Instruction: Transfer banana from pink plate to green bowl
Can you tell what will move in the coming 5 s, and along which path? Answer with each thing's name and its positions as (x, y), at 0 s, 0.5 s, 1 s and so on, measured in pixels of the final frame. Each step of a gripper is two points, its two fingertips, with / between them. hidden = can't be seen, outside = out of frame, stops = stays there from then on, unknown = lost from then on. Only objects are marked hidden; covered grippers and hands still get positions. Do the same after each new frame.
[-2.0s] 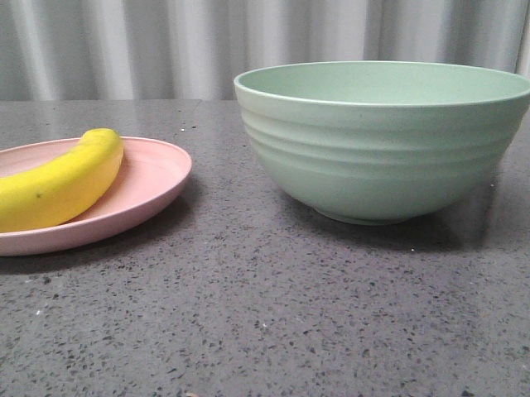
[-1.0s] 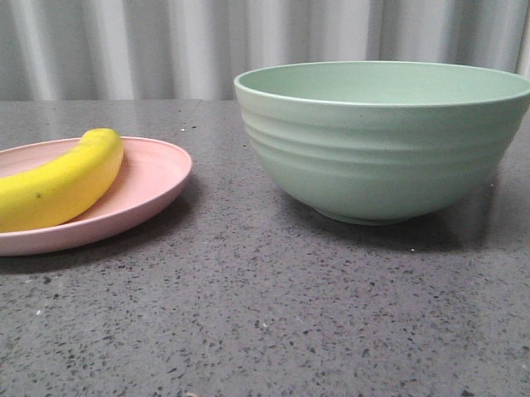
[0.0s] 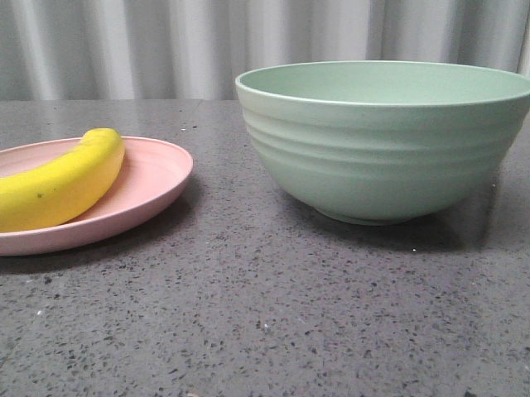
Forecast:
left gripper: outside outside outside outside outside outside outside outside (74, 192)/(43, 168) (80, 203)/(48, 176) (87, 204)/(55, 176)

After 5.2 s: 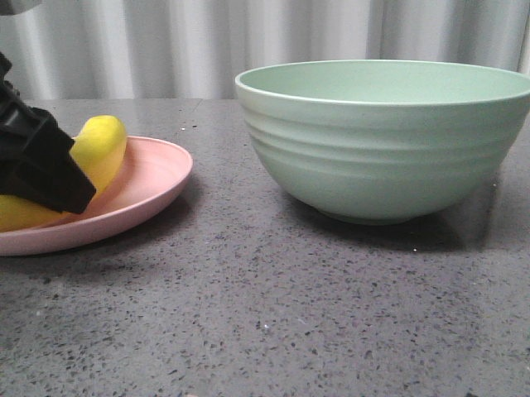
yellow banana: (54, 180) (87, 48) (144, 45) (163, 56) (168, 53) (192, 33) (227, 20) (359, 66) (396, 97) (389, 108) (389, 108)
left gripper: (89, 201)/(56, 174) (155, 61)/(123, 38) (234, 52)/(204, 30) (258, 60)/(228, 37) (263, 58)/(233, 35) outside outside outside outside outside outside
right gripper: outside outside outside (341, 26)/(343, 5) (304, 26)/(288, 3) outside outside outside (426, 19)/(373, 3) outside outside

